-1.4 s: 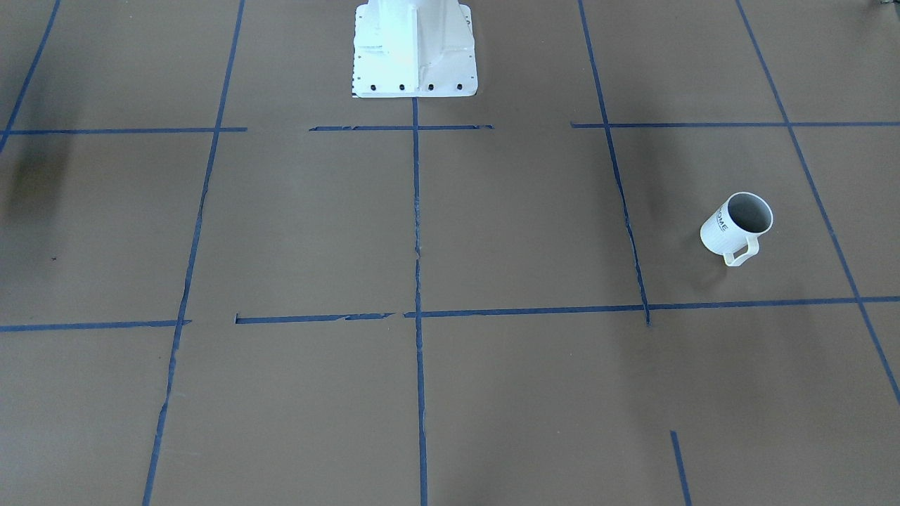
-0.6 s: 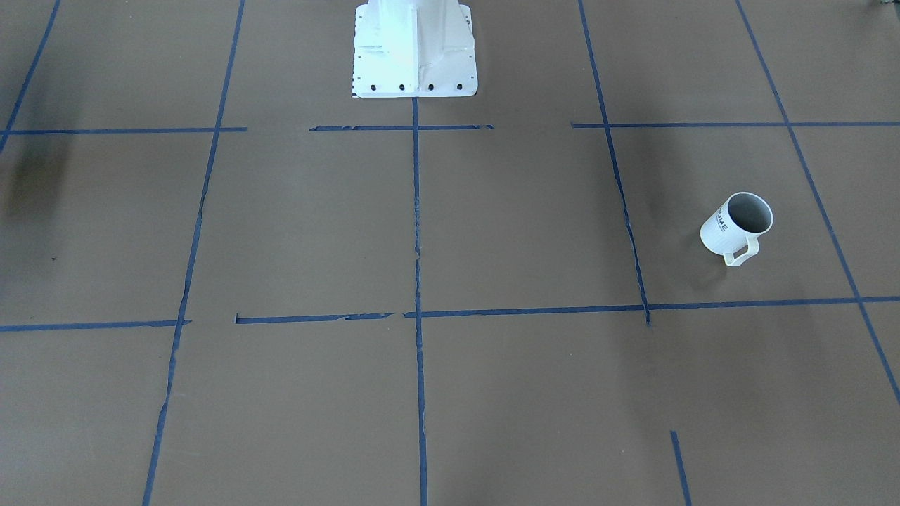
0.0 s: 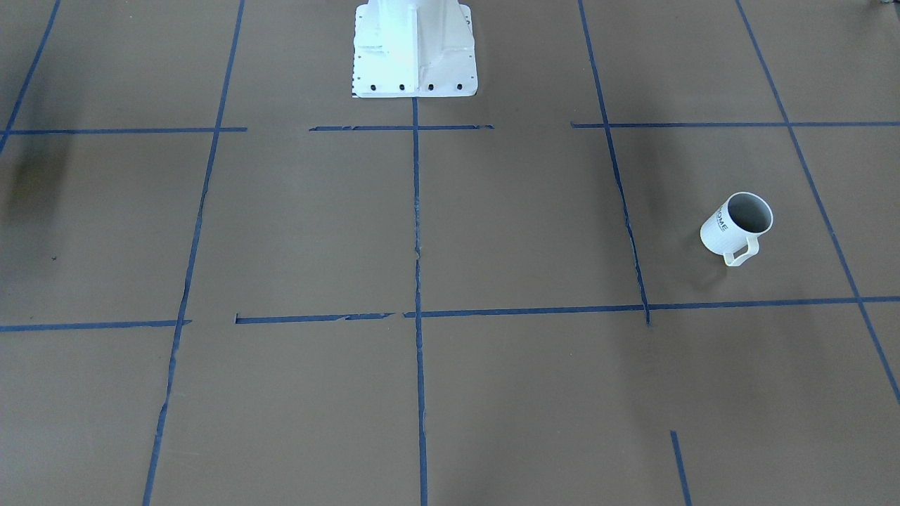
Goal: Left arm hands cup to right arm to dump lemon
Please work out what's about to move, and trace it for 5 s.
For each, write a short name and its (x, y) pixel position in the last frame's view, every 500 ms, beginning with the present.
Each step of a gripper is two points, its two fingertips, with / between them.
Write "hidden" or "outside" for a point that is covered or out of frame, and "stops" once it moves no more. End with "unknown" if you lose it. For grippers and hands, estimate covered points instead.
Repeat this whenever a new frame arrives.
white mug: (735, 228) (735, 228) (735, 228) (735, 228) (735, 228) (735, 228) (731, 229) (726, 230) (680, 227) (597, 220) (534, 217)
robot's left gripper: outside outside outside (892, 173)/(845, 172) (835, 184)/(794, 185) (801, 196)/(758, 199) (767, 200)/(747, 201) (755, 204)/(753, 204) (723, 214)/(721, 214) (612, 198)/(610, 199) (551, 182)/(550, 184)
robot's right gripper: outside outside outside outside outside outside outside outside (82, 235)/(23, 260) (179, 242)/(122, 271) (282, 211)/(226, 240)

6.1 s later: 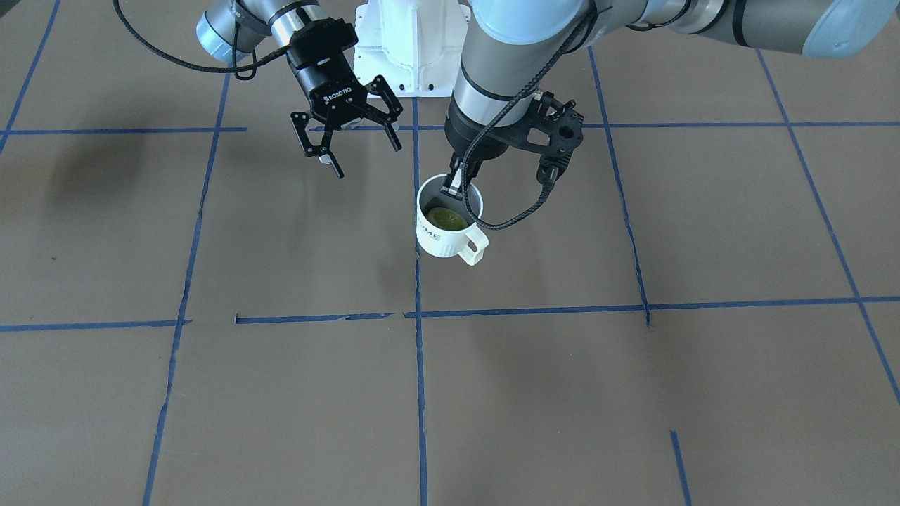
white mug: (449, 219) (418, 191) (399, 174) (391, 165) (386, 155) (382, 145) (380, 143) (329, 151) (222, 160) (87, 166) (27, 169)
yellow-green lemon: (446, 224) (416, 195) (396, 177) (388, 167) (383, 157) (379, 147) (378, 146) (328, 155) (222, 165) (87, 170) hidden
robot's left gripper: (460, 189)/(459, 192) (430, 160)/(429, 162) (415, 148)/(414, 150) (408, 140)/(406, 142) (402, 129)/(400, 131) (398, 119)/(396, 121) (403, 111)/(390, 122) (435, 83)/(393, 118) (442, 86)/(402, 122) stops
robot's right gripper: (394, 153)/(342, 178) (402, 151)/(350, 176) (407, 147)/(356, 173) (407, 147)/(357, 172) (407, 147)/(357, 172) (408, 147)/(360, 171) (406, 149)/(362, 171) (371, 163)/(325, 182) (256, 172)/(203, 186) (126, 173)/(76, 189) (39, 180)/(1, 198)

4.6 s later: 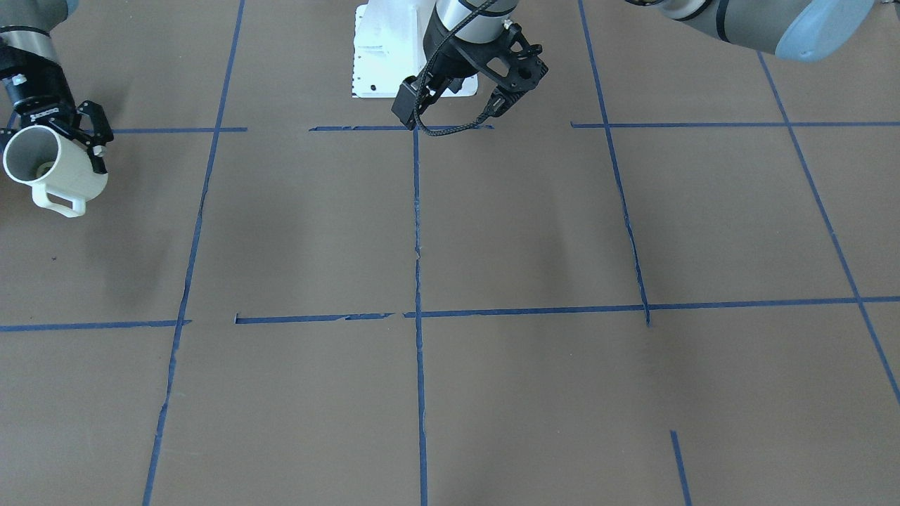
white mug: (56, 167) (18, 169) hidden hidden hidden hidden hidden hidden hidden hidden hidden
robot's left gripper: (446, 89)/(406, 125) (444, 88)/(404, 124) (442, 87)/(402, 123) (445, 91)/(405, 127) (445, 91)/(405, 126) (443, 90)/(403, 125) (445, 94)/(405, 129) (453, 105)/(413, 140) (460, 105)/(420, 137) (462, 106)/(422, 139) (471, 113)/(432, 146)
robot's right gripper: (100, 177)/(52, 194) (27, 178)/outside outside outside outside outside outside outside outside outside outside

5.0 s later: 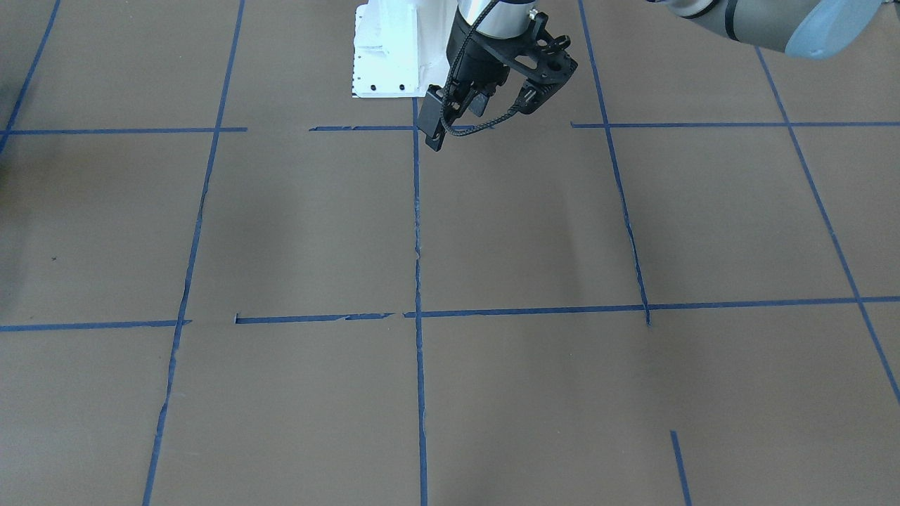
white mug: hidden hidden (30, 185) (131, 221) (213, 232) (279, 221) (344, 210) (379, 193) (392, 184) (405, 182) (408, 180)
robot's left gripper: (471, 113)/(433, 147) (477, 119)/(439, 154) (477, 121)/(439, 155) (480, 125)/(440, 157) (481, 126)/(440, 157) (474, 128)/(430, 157) (463, 134)/(409, 154) (459, 145)/(405, 166) (456, 150)/(403, 171) (450, 146)/(398, 166) (449, 145)/(398, 165)
robot's right gripper: outside outside (4, 191)/(42, 212) (157, 232)/(149, 252) (260, 246)/(223, 266) (346, 242)/(299, 259) (402, 213)/(354, 230) (409, 202)/(363, 217) (420, 194)/(374, 208) (428, 192)/(382, 205) (430, 193)/(383, 205)

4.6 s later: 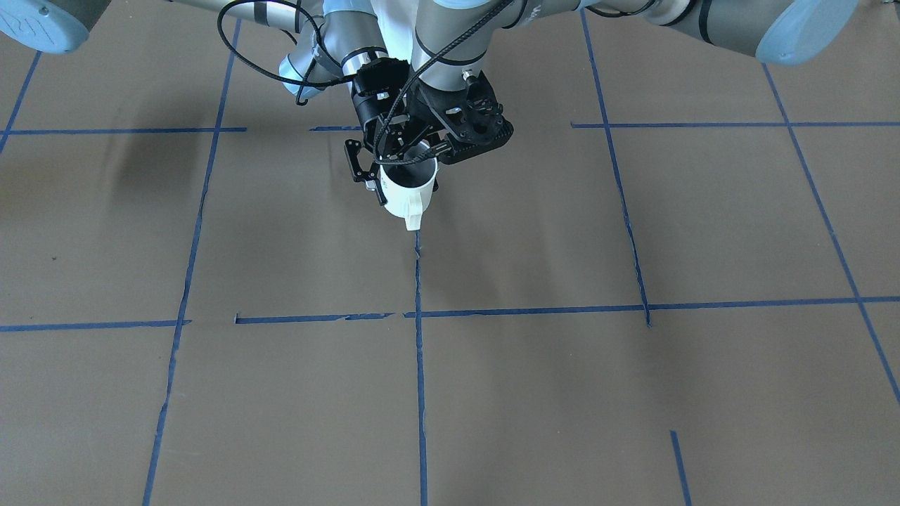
white mug: (408, 181) (408, 179) (408, 178) (406, 174) (404, 170) (403, 164) (431, 154) (528, 167) (623, 181) (698, 196) (732, 211)
robot's left gripper: (449, 145)/(397, 165) (449, 145)/(398, 165) (447, 146)/(401, 165) (440, 152)/(416, 162) (429, 155)/(426, 157) (426, 147)/(423, 148) (443, 133)/(441, 134) (550, 150)/(548, 151) (672, 173)/(670, 174) (723, 179)/(721, 179) (759, 190)/(757, 190)
robot's right gripper: (430, 192)/(384, 205) (429, 193)/(383, 206) (431, 188)/(384, 201) (429, 188)/(382, 200) (431, 187)/(383, 200) (419, 189)/(368, 202) (414, 189)/(365, 203) (389, 235)/(337, 251) (311, 305)/(251, 325) (161, 321)/(90, 344) (83, 259)/(12, 278)

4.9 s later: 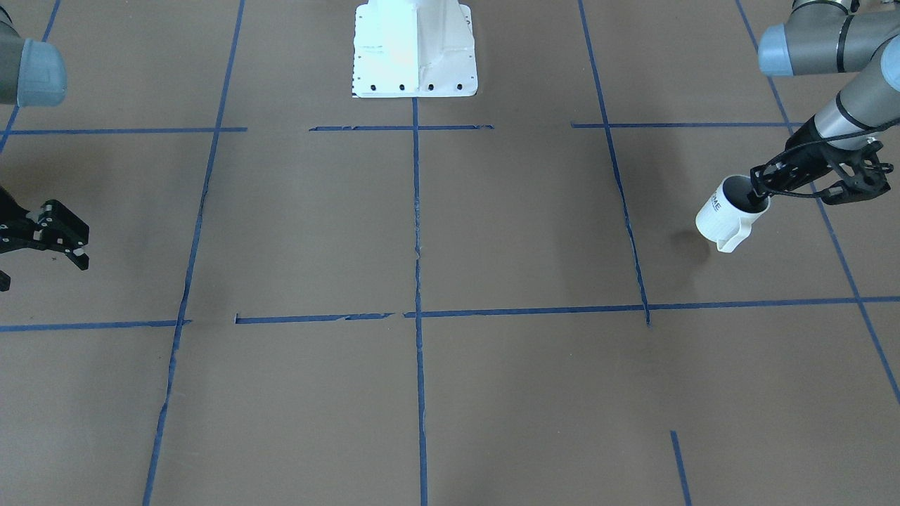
robot's left gripper: (755, 190)/(753, 190) (766, 189)/(764, 190) (772, 187)/(768, 188) (811, 169)/(775, 180) (878, 153)/(837, 158) outside/(894, 135) outside outside outside outside outside
robot's right gripper: (88, 270)/(18, 290) (76, 245)/(5, 262) (76, 243)/(5, 259) (82, 238)/(13, 255) (58, 226)/outside (3, 162)/outside outside outside outside stops

